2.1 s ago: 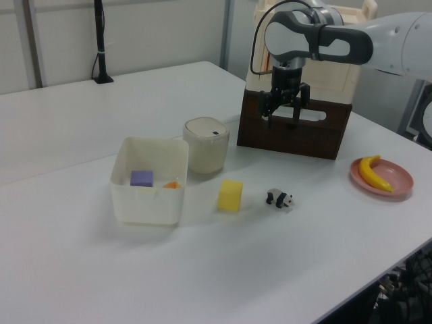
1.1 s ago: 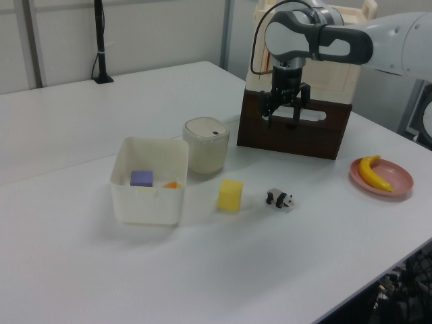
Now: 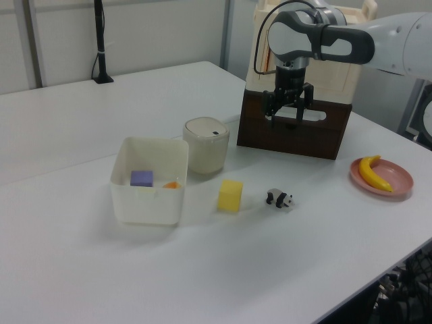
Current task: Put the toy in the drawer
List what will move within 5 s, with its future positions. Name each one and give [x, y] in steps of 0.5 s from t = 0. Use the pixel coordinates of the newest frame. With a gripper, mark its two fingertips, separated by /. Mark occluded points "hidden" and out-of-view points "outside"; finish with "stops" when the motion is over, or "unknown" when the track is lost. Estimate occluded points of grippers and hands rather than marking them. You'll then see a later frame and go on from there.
gripper: [298, 121]/[272, 127] [299, 122]/[272, 128] [299, 122]/[273, 127] [301, 120]/[274, 126] [319, 89]/[290, 94] [290, 112]/[263, 119] [292, 114]/[265, 119] [293, 113]/[266, 118] [294, 111]/[267, 116] [292, 112]/[264, 117] [291, 116]/[264, 120]

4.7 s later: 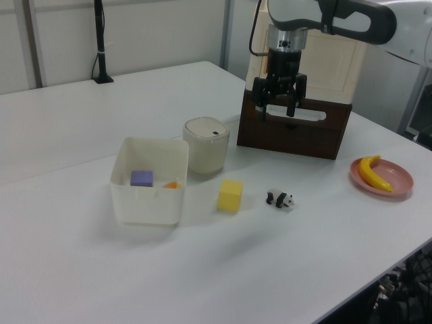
gripper: [289, 117]/[262, 121] [305, 110]/[278, 113] [314, 104]/[287, 105] [310, 108]/[283, 110] [309, 109]/[282, 112] [305, 115]/[279, 118] [301, 115]/[275, 118] [298, 108]/[272, 110] [298, 105]/[272, 106] [302, 108]/[276, 112] [303, 108]/[277, 112]

